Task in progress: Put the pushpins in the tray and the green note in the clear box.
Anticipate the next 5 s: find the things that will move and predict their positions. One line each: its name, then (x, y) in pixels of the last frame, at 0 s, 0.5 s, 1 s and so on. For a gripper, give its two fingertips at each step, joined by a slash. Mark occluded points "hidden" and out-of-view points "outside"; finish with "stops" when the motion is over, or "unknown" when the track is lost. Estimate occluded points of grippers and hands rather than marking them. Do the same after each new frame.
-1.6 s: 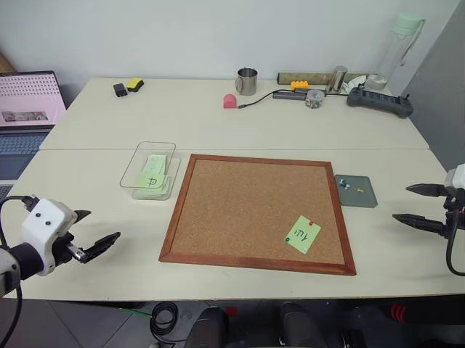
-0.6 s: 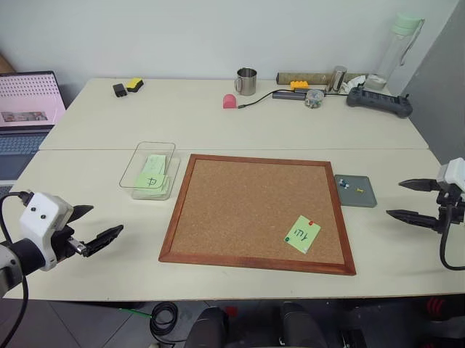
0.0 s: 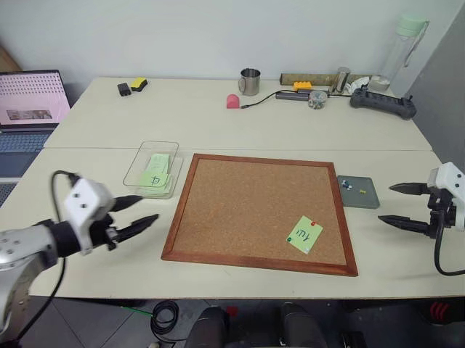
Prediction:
red pushpin: (311, 223) (311, 223) (311, 223) (311, 223) (311, 223) (310, 218) (324, 206) (358, 186) (345, 190) stops
left gripper: (143, 197)/(159, 215) (193, 208)/(203, 219) (243, 219)/(246, 224) (255, 223)/(257, 226) (254, 225)/(256, 228) (254, 225)/(256, 228) (253, 226)/(256, 229) stops
right gripper: (389, 188)/(378, 217) (358, 195)/(347, 223) (327, 202)/(317, 230) (316, 206)/(307, 229) (309, 218)/(307, 223) (309, 216)/(307, 220) (323, 204)/(322, 207) (362, 183)/(358, 186) (356, 191)/(344, 204) (318, 225)/(316, 247) (301, 238)/(300, 255)

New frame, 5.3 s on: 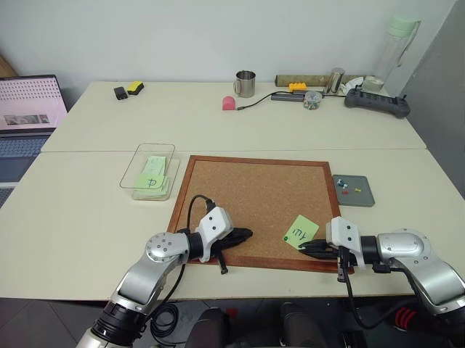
white pushpin: (303, 249) (304, 245) (310, 222) (329, 211) (349, 199) hidden hidden (357, 198) (357, 198) hidden hidden
green pushpin: (286, 238) (287, 240) (287, 240) (288, 240) (288, 240) (288, 240) (288, 240) (289, 232) (287, 223) (280, 222) (272, 225)
green note: (301, 233) (302, 235) (302, 235) (303, 235) (304, 235) (304, 235) (304, 235) (304, 228) (301, 215) (292, 207) (283, 207)
left gripper: (251, 231)/(253, 233) (252, 232)/(254, 235) (253, 230)/(255, 233) (253, 229)/(255, 232) (254, 228)/(256, 231) (254, 228)/(256, 231) (254, 228)/(256, 231) (255, 227)/(257, 229) (252, 209)/(258, 214) (261, 194)/(273, 201) (273, 194)/(291, 199)
right gripper: (299, 246)/(299, 251) (301, 243)/(301, 247) (307, 221)/(306, 227) (315, 215)/(313, 228) (323, 209)/(320, 230) (303, 223)/(300, 240) (293, 232)/(292, 241) (288, 230)/(287, 234) (285, 221)/(284, 224) (278, 222)/(278, 222) (271, 227)/(271, 224)

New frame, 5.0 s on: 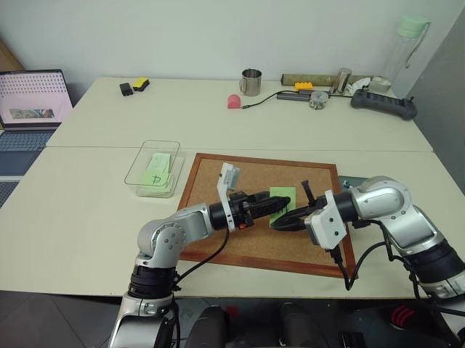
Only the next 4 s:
green pushpin: (272, 225) (272, 222) (275, 209) (339, 194) (363, 190) (362, 191) hidden hidden hidden
green note: (283, 207) (280, 204) (267, 196) (258, 185) (252, 180) (235, 177) (202, 174) (168, 171) (155, 171)
left gripper: (273, 194)/(291, 199) (280, 198)/(282, 200) (268, 191)/(270, 192) (258, 180)/(260, 182) (253, 175)/(255, 177) (233, 169)/(237, 171) (193, 158)/(202, 160) (152, 147)/(167, 149) (134, 144)/(154, 147)
right gripper: (271, 227)/(271, 224) (271, 224)/(270, 220) (273, 211)/(272, 207) (339, 193)/(337, 193) (367, 186)/(359, 193) (362, 180)/(347, 194) (340, 166)/(330, 189) (318, 153)/(313, 183) (312, 149)/(309, 182)

